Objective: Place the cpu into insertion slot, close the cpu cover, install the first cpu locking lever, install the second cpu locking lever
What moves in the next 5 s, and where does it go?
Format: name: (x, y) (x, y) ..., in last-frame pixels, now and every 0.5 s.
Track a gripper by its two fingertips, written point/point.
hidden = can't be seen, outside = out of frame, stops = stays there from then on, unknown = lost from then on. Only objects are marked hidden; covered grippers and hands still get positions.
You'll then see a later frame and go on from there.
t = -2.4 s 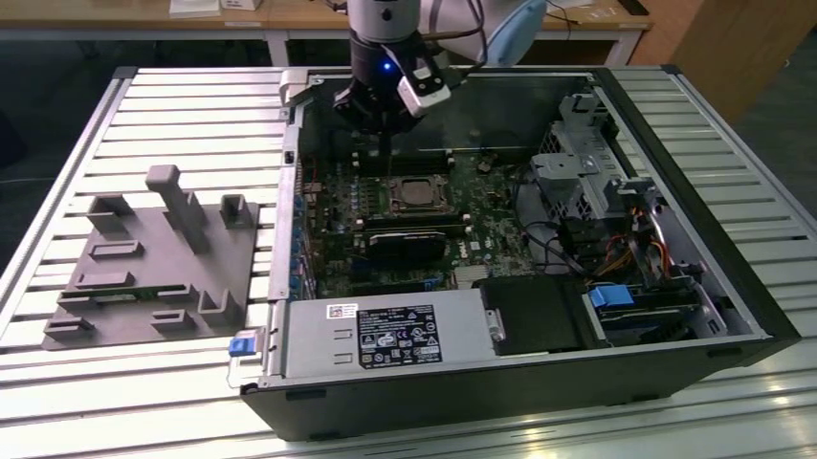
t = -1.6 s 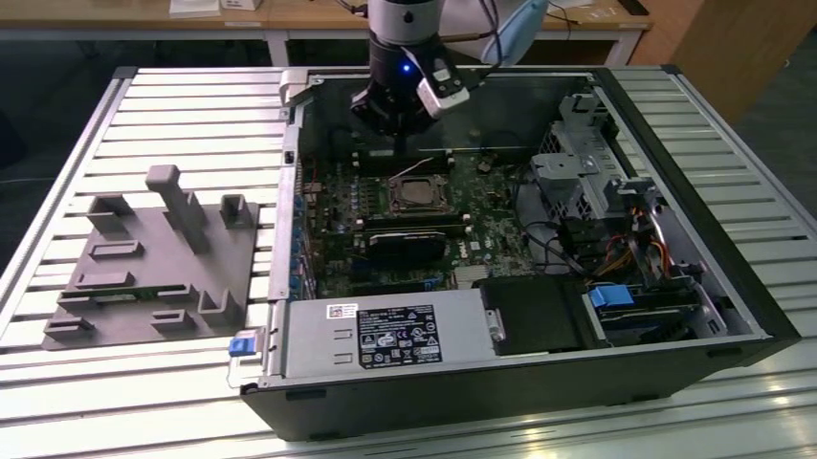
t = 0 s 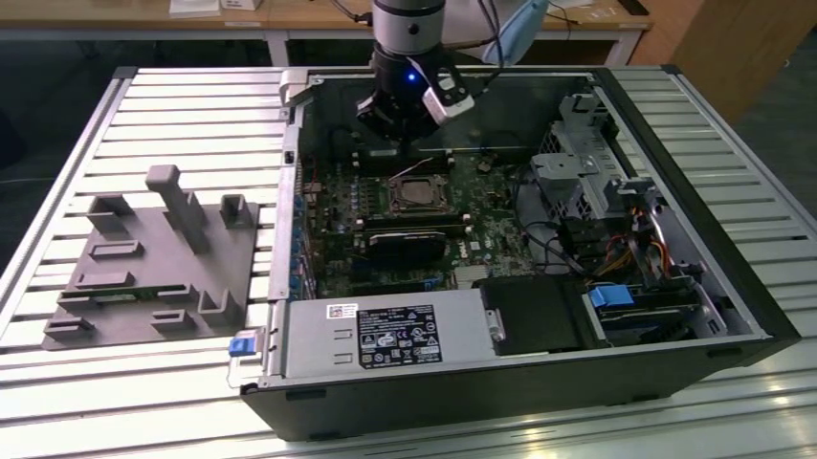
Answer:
gripper: (404, 165)/(404, 165) (409, 167)/(408, 167) (411, 168)/(411, 168) (412, 169)/(412, 169) (414, 169)/(414, 169) (415, 170)/(415, 170) (416, 170)/(416, 170) (418, 170)/(417, 170) stops

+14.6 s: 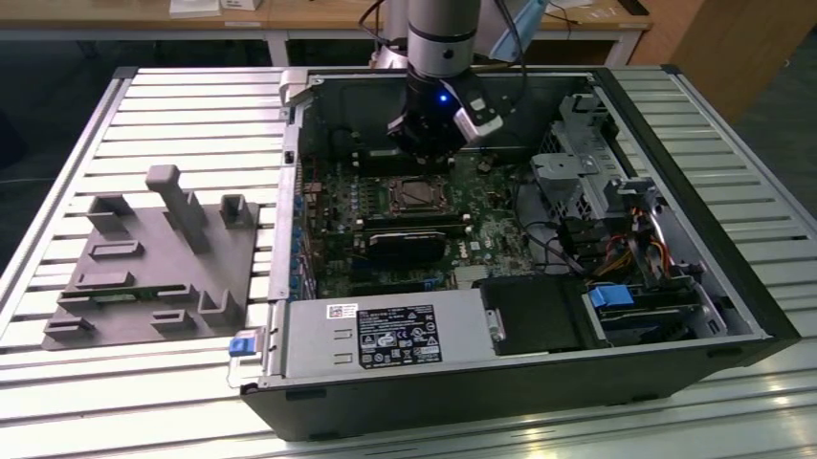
gripper: (428, 180)/(428, 180) (429, 183)/(428, 183) (429, 185)/(429, 185) (430, 187)/(429, 187) (430, 183)/(430, 183) (431, 176)/(430, 176) (431, 176)/(430, 176) (431, 180)/(431, 181) (432, 186)/(432, 186) (432, 190)/(432, 191) (433, 196)/(433, 196)

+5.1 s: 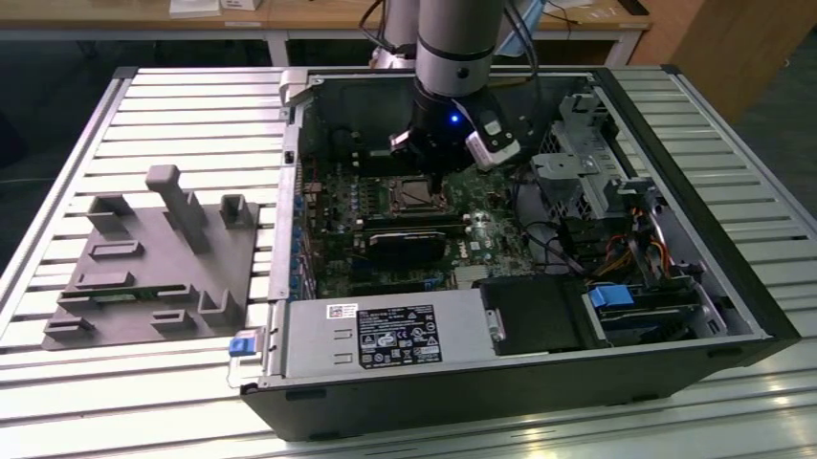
gripper: (433, 197)/(433, 197) (434, 202)/(434, 202) (434, 202)/(434, 202) (435, 206)/(434, 206) (431, 208)/(431, 208) (421, 209)/(421, 209) (417, 211)/(416, 211) (415, 215)/(415, 215) (414, 216)/(414, 216) stops

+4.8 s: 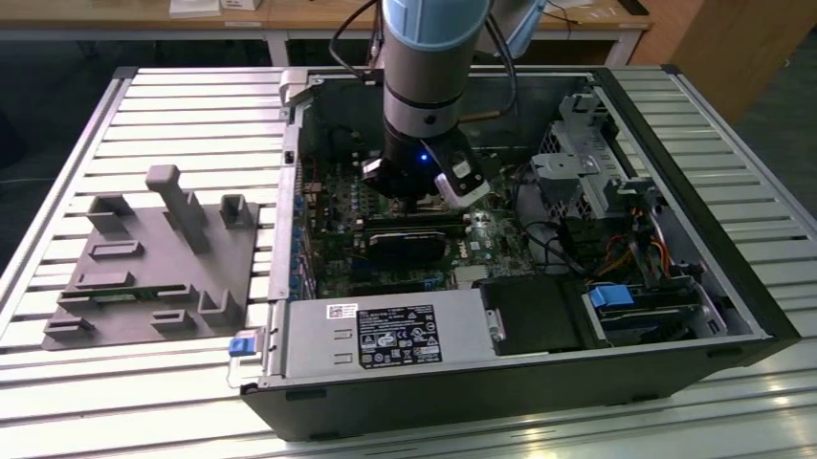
gripper: (410, 216)/(410, 216) (406, 216)/(406, 216) (402, 218)/(402, 219) (402, 220)/(402, 220) (402, 223)/(402, 223) (400, 223)/(399, 223) stops

